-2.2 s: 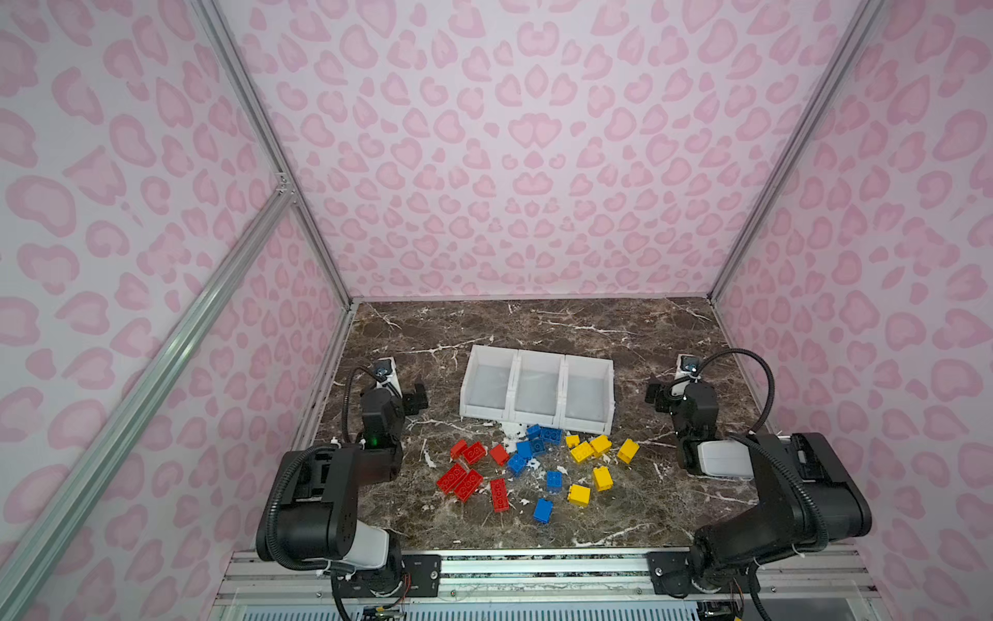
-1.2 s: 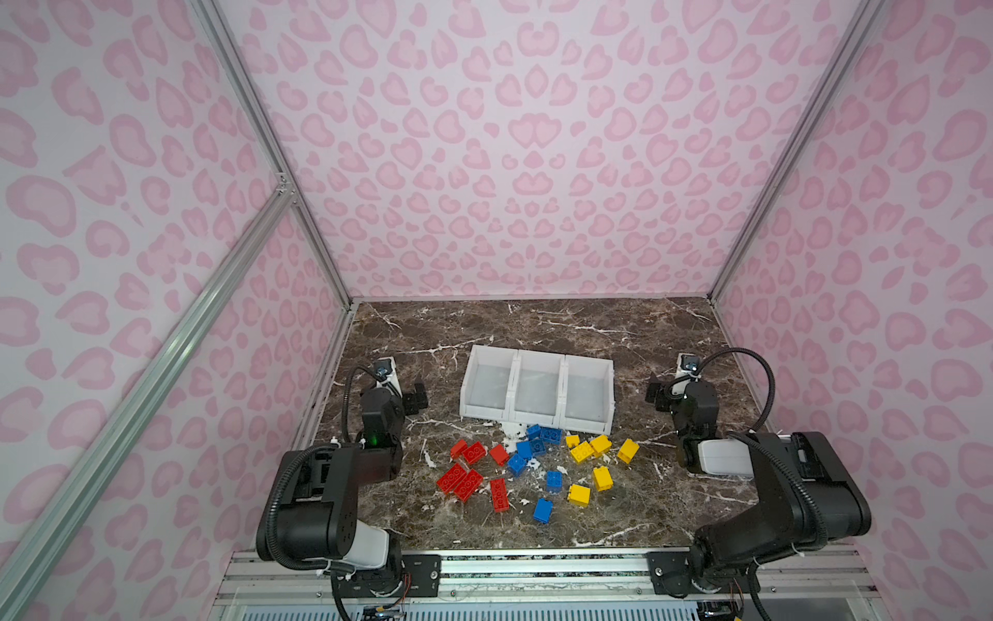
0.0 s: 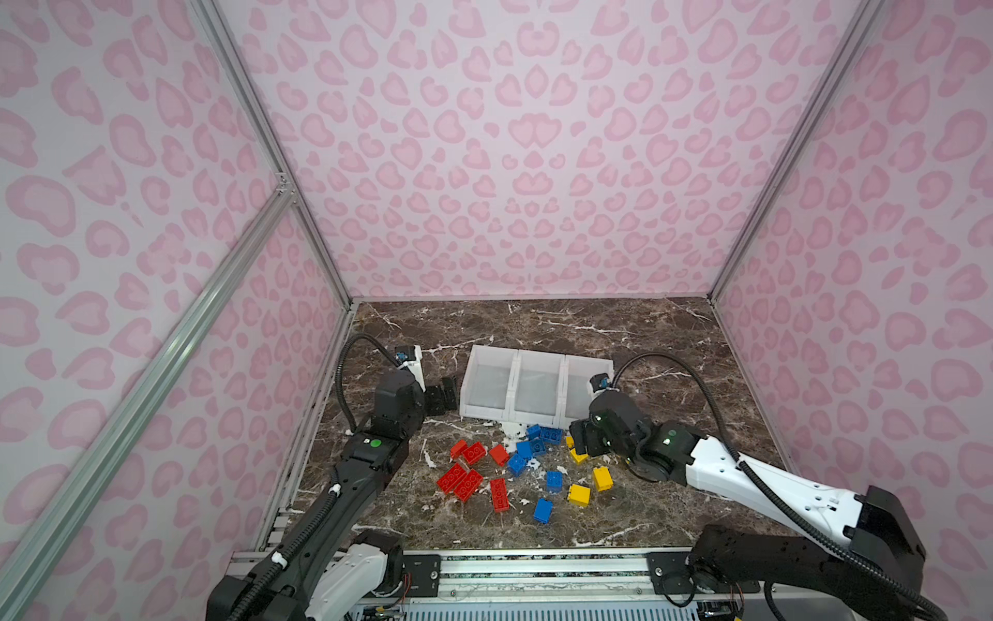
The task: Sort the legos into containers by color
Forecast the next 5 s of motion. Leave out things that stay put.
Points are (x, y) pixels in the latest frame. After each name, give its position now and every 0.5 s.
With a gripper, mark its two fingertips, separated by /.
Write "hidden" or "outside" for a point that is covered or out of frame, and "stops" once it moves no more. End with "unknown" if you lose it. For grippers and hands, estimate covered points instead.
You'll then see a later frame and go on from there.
blue square lego brick: (554, 480) hidden hidden hidden hidden hidden hidden hidden (529, 374) stops
robot's left gripper: (417, 379)/(454, 376) (423, 395)/(460, 391) (427, 401)/(463, 397) (429, 402)/(465, 398) (429, 401)/(464, 397) (427, 408)/(462, 402) (427, 420)/(462, 413) (428, 426)/(463, 419) (426, 453)/(463, 446) (425, 466)/(460, 460) (429, 481)/(463, 465)
robot's right gripper: (571, 430)/(605, 422) (540, 473)/(569, 466) (543, 475)/(563, 472) (547, 477)/(560, 475) (547, 465)/(558, 464) (537, 384)/(547, 382) (524, 381)/(543, 377) (526, 376)/(550, 371) (537, 396)/(561, 391) (546, 409)/(570, 405) (544, 413)/(568, 408)

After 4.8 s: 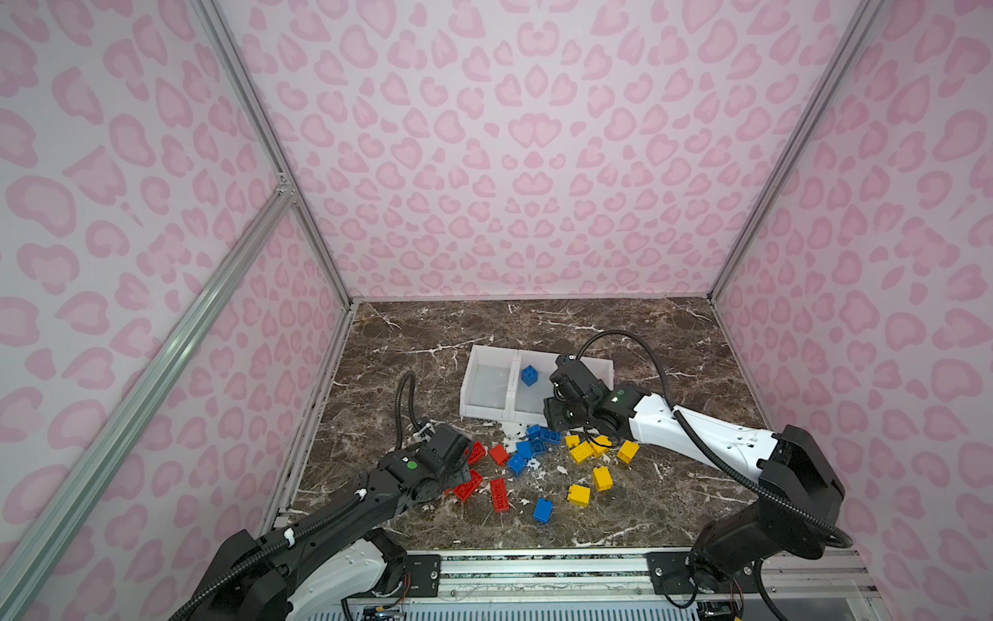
long red lego brick: (452, 478) hidden hidden hidden hidden hidden hidden (487, 383) stops
robot's left gripper: (427, 476)/(461, 464) (432, 483)/(464, 466) (436, 481)/(467, 463) (440, 481)/(470, 464) (439, 483)/(462, 468) (447, 444)/(471, 433) (468, 378)/(491, 370) (475, 376)/(503, 367) (470, 370)/(499, 362) (448, 396)/(480, 390) (445, 405)/(477, 398)
robot's right gripper: (545, 412)/(570, 408) (545, 418)/(568, 413) (544, 417)/(567, 412) (544, 420)/(566, 415) (545, 421)/(567, 417) (545, 418)/(567, 414) (562, 416)/(585, 413) (568, 420)/(593, 417) (581, 431)/(606, 429) (594, 468)/(619, 468) (590, 478)/(608, 478)

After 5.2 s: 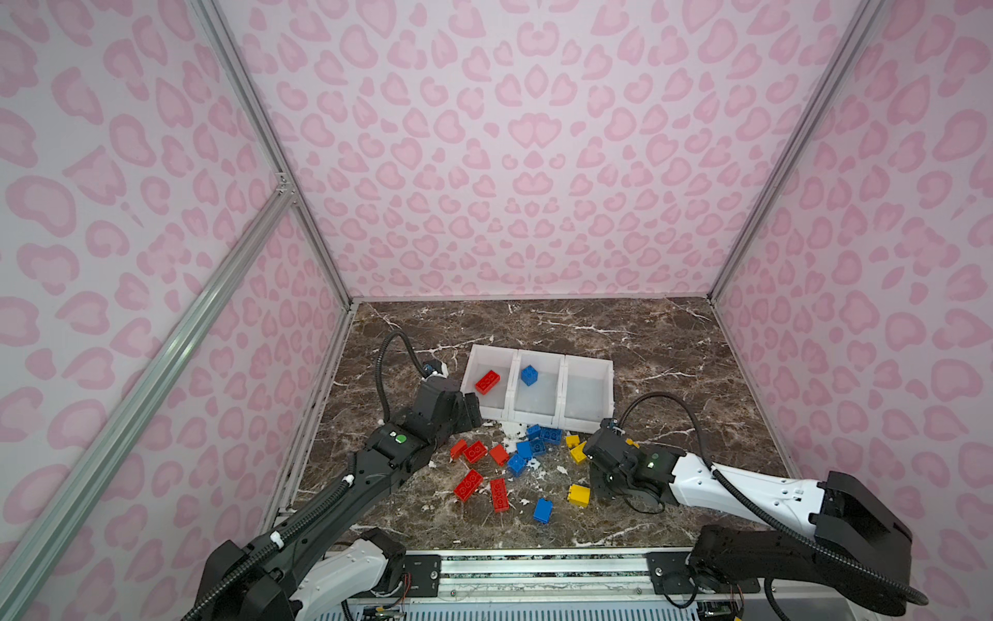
robot's left gripper: (445, 406)/(477, 399) (443, 406)/(476, 399) (441, 416)/(473, 408) (441, 421)/(473, 414) (441, 428)/(473, 421) (447, 474)/(478, 471) (456, 485)/(480, 486) (463, 482)/(477, 484) (472, 464)/(483, 465) (479, 432)/(490, 433) (493, 379)/(503, 380)
robot's right gripper: (593, 478)/(605, 478) (585, 450)/(597, 449) (581, 396)/(592, 395) (573, 394)/(595, 392) (574, 393)/(597, 392) (578, 404)/(600, 403) stops

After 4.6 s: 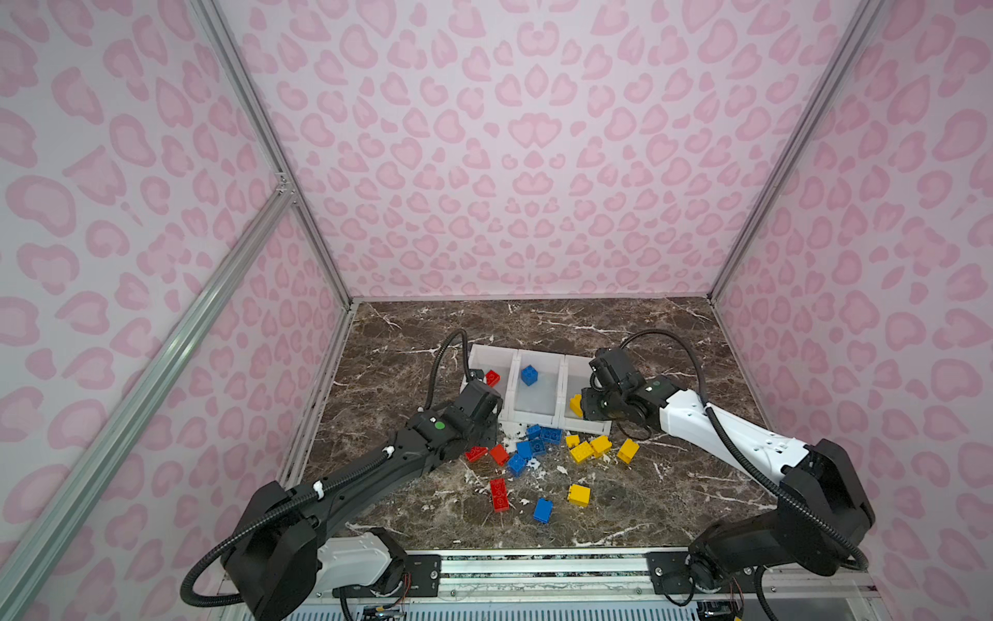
robot's left gripper: (478, 420)/(489, 421) (493, 378)/(503, 379) (488, 375)/(506, 376) (474, 387)/(494, 387) (460, 406)/(481, 405) (459, 411)/(480, 408) (460, 412)/(480, 409) (460, 414)/(480, 412) (464, 420)/(485, 419) (465, 425)/(486, 424) (473, 432)/(494, 432)
robot's right gripper: (581, 405)/(602, 405) (585, 408)/(607, 407) (585, 410)/(608, 410) (588, 429)/(610, 427) (589, 442)/(613, 439) (589, 443)/(609, 440) (595, 444)/(609, 443) (592, 417)/(607, 415) (582, 378)/(597, 376) (579, 378)/(601, 375) (581, 387)/(604, 384)

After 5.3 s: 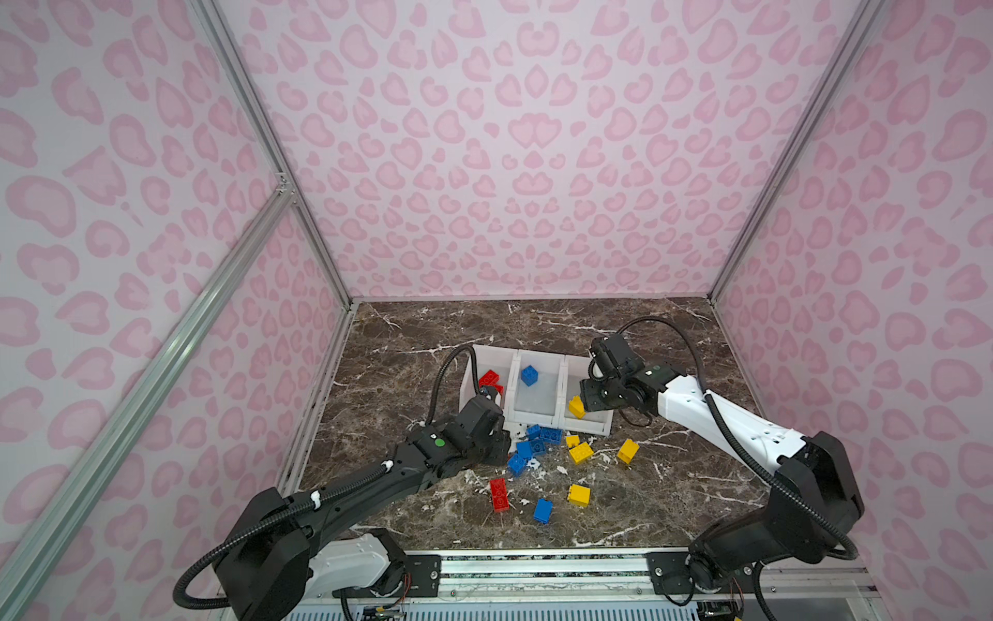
blue square lego brick: (517, 463) (517, 463) hidden hidden hidden hidden hidden (545, 388) stops
robot's left gripper: (490, 438)/(510, 442) (512, 450)/(531, 459) (513, 455)/(527, 463) (519, 452)/(529, 458) (535, 385)/(546, 389) (538, 381)/(550, 385) (534, 382)/(551, 387) (522, 385)/(539, 390) (505, 402)/(523, 406) (499, 404)/(517, 406) (496, 405)/(515, 407)
robot's right gripper: (582, 397)/(606, 394) (590, 404)/(614, 402) (591, 407)/(614, 406) (591, 407)/(614, 405) (596, 405)/(620, 404) (596, 412)/(620, 410) (595, 413)/(619, 412) (589, 430)/(612, 427) (575, 452)/(598, 446) (570, 457)/(592, 450) (571, 456)/(588, 451)

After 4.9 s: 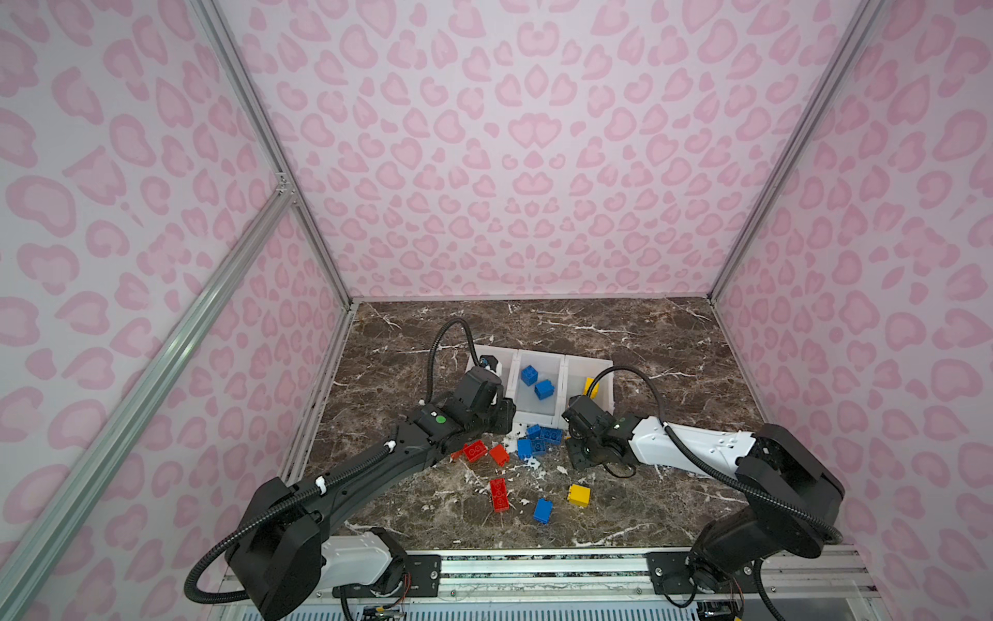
robot's left gripper: (497, 405)/(515, 407) (495, 407)/(513, 409) (494, 408)/(512, 410) (488, 414)/(507, 416) (486, 417)/(505, 418) (488, 422)/(507, 424) (489, 461)/(507, 463) (492, 483)/(511, 486) (496, 489)/(511, 492) (500, 482)/(513, 485) (492, 414)/(506, 416)
robot's right gripper: (571, 456)/(589, 451) (568, 456)/(584, 451) (579, 407)/(597, 404) (575, 384)/(594, 381) (572, 382)/(595, 379) (575, 386)/(598, 383) (579, 398)/(602, 395) (576, 407)/(599, 404) stops

